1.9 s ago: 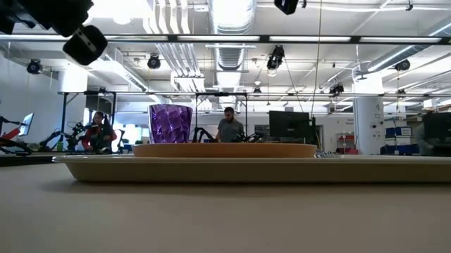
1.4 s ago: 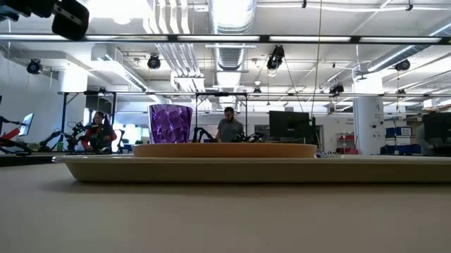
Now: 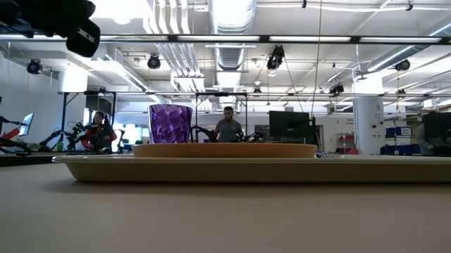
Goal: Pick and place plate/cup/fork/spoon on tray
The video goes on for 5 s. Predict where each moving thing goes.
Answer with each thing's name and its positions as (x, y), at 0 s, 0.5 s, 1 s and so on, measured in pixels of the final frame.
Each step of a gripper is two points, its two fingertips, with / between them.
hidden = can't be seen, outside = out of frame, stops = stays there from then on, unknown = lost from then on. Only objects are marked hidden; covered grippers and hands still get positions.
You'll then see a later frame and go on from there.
robot's left gripper: outside outside outside outside (94, 5)/(94, 5) (95, 7)/(95, 7) (110, 22)/(110, 22) (99, 23)/(99, 23) (99, 26)/(99, 26) (103, 28)/(103, 28) (119, 39)/(119, 39)
robot's right gripper: outside outside outside outside outside outside (337, 18)/(337, 18) (356, 22)/(355, 22) (362, 28)/(362, 29) (367, 35)/(367, 36) (362, 47)/(362, 47)

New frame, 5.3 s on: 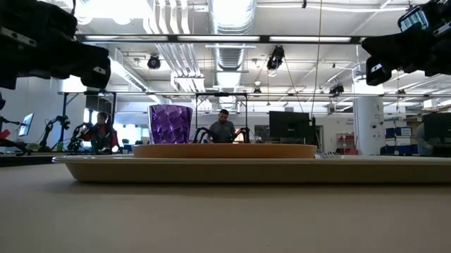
robot's left gripper: (105, 38)/(105, 38) (114, 31)/(114, 31) (104, 25)/(104, 25) (106, 11)/(106, 11) (99, 32)/(99, 32) (110, 55)/(110, 55) (107, 47)/(107, 47) (106, 44)/(106, 44) (105, 42)/(105, 42) (104, 40)/(104, 40) (105, 44)/(105, 44)
robot's right gripper: (362, 47)/(362, 47) (362, 44)/(362, 44) (362, 40)/(361, 41) (361, 42)/(361, 42) (361, 41)/(361, 42) (357, 58)/(357, 58) (357, 59)/(357, 59) (372, 42)/(372, 42) (383, 34)/(383, 35) (388, 47)/(388, 47) (388, 50)/(388, 50)

